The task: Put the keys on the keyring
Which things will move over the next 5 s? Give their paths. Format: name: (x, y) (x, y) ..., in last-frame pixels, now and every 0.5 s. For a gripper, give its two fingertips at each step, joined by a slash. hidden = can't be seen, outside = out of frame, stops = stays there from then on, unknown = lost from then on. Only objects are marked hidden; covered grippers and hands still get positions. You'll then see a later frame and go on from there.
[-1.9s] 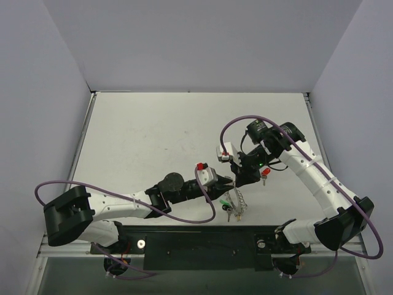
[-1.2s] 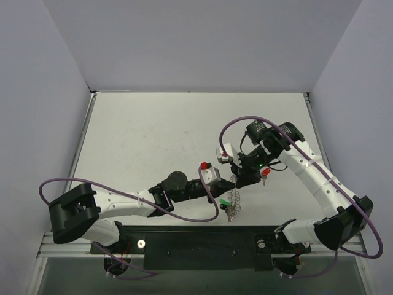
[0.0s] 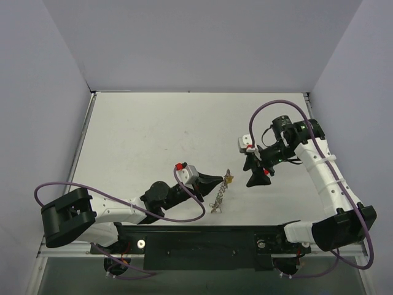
large metal keyring with small rings and keys: (221, 191) (221, 187) (220, 184) (221, 183) (221, 183) (221, 183) (220, 183) stops
robot's left gripper: (222, 178)/(222, 178) (221, 175)/(221, 175) (219, 172)/(219, 172) stops
robot's right gripper: (247, 185)/(243, 171) (251, 183)/(249, 167) (250, 184)/(247, 167) (246, 188)/(242, 171) (247, 191)/(242, 173) stops

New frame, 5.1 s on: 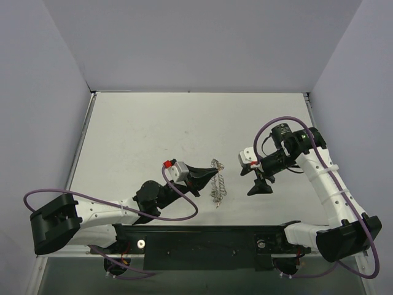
large metal keyring with small rings and keys: (217, 181) (217, 181) (218, 179) (216, 179) (218, 183) (218, 184) (218, 186) (218, 186) stops
robot's left gripper: (217, 169)/(217, 169) (217, 169)/(217, 169) (216, 166)/(216, 166) (214, 168)/(214, 168) (216, 172)/(216, 172) (217, 173)/(217, 173) (217, 174)/(217, 174) (218, 174)/(218, 174) (217, 174)/(217, 174) (215, 176)/(215, 176) (215, 177)/(215, 177)
robot's right gripper: (247, 194)/(241, 176) (245, 197)/(237, 179) (246, 194)/(240, 177) (240, 192)/(234, 175) (226, 179)/(223, 169) (222, 177)/(220, 172) (220, 176)/(219, 174) (220, 177)/(220, 175) (220, 181)/(218, 173) (221, 182)/(219, 172) (218, 182)/(217, 177)

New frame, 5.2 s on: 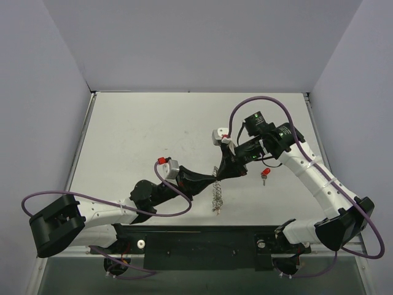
large metal keyring with small rings and keys: (217, 189) (214, 191) (212, 195) (212, 201) (214, 193) (213, 191) (211, 194) (214, 191) (217, 187) stops
robot's left gripper: (215, 178)/(215, 178) (216, 179)/(216, 179) (213, 184)/(213, 184) (209, 188)/(209, 188) (211, 183)/(211, 183) (211, 181)/(211, 181) (210, 182)/(210, 182) (199, 175)/(203, 185) (209, 174)/(214, 183) (213, 171)/(216, 177) (218, 173)/(218, 174)
robot's right gripper: (216, 179)/(216, 177) (218, 180)/(217, 178) (229, 195)/(223, 181) (231, 197)/(223, 184) (226, 193)/(220, 184) (218, 186)/(215, 181) (214, 184)/(213, 182) (220, 180)/(220, 178) (220, 176)/(220, 174) stops

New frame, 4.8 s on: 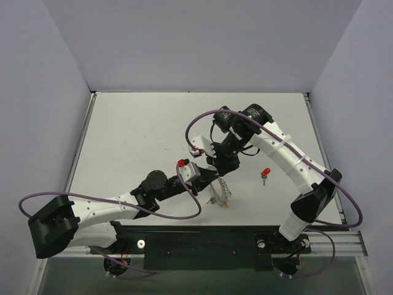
robot's left gripper: (217, 172)/(219, 176) (219, 175)/(219, 175) (211, 176)/(211, 176) (215, 171)/(215, 171) (215, 171)/(215, 171) (215, 171)/(215, 171) (215, 171)/(215, 171) (210, 165)/(212, 169) (207, 169)/(211, 176) (215, 172)/(218, 178) (219, 169)/(221, 174)
robot's right gripper: (220, 176)/(220, 174) (221, 177)/(220, 175) (227, 176)/(225, 167) (222, 179)/(220, 170) (218, 171)/(217, 166) (216, 171)/(216, 169) (215, 173)/(215, 171) (220, 176)/(220, 174) (224, 172)/(224, 170) stops

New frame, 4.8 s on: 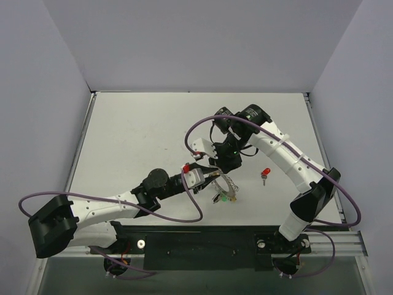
large metal keyring with small rings and keys: (223, 184) (220, 186) (219, 185) (221, 186) (220, 186) (217, 186) (214, 186) (212, 186) (213, 186) (216, 187) (220, 187)
robot's left gripper: (218, 169)/(220, 174) (219, 170)/(221, 174) (220, 171)/(221, 173) (221, 171)/(221, 173) (222, 172)/(222, 172) (212, 172)/(212, 172) (211, 172)/(211, 172) (212, 173)/(212, 173) (212, 173)/(212, 173) (203, 165)/(206, 171) (211, 170)/(214, 178)
robot's right gripper: (225, 173)/(224, 172) (224, 174)/(223, 172) (223, 174)/(223, 173) (223, 175)/(223, 173) (225, 174)/(224, 173) (233, 183)/(229, 171) (222, 180)/(217, 171) (218, 180)/(214, 173) (214, 177)/(213, 175) (217, 177)/(216, 176) (221, 177)/(221, 175)

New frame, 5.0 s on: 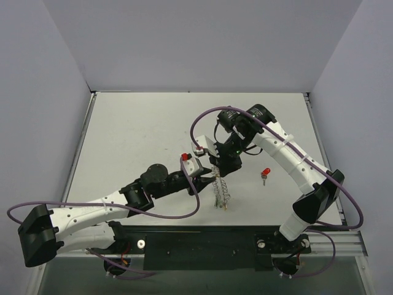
large metal keyring with small rings and keys: (220, 187) (218, 186) (219, 187) (217, 188) (215, 188) (214, 187) (215, 186) (216, 188) (218, 188) (216, 188) (211, 189)
robot's left gripper: (211, 171)/(215, 178) (217, 171)/(220, 177) (220, 175)/(220, 175) (215, 177)/(215, 177) (215, 175)/(215, 175) (215, 175)/(215, 175) (215, 175)/(215, 175) (211, 170)/(214, 175) (215, 170)/(217, 174) (217, 173)/(217, 174) (214, 176)/(214, 176)
robot's right gripper: (221, 177)/(221, 175) (222, 177)/(221, 175) (223, 177)/(222, 174) (229, 186)/(225, 175) (219, 178)/(217, 173) (218, 178)/(216, 175) (217, 178)/(217, 177) (218, 179)/(217, 177) (218, 179)/(218, 177) (218, 179)/(218, 177) (223, 184)/(218, 168)

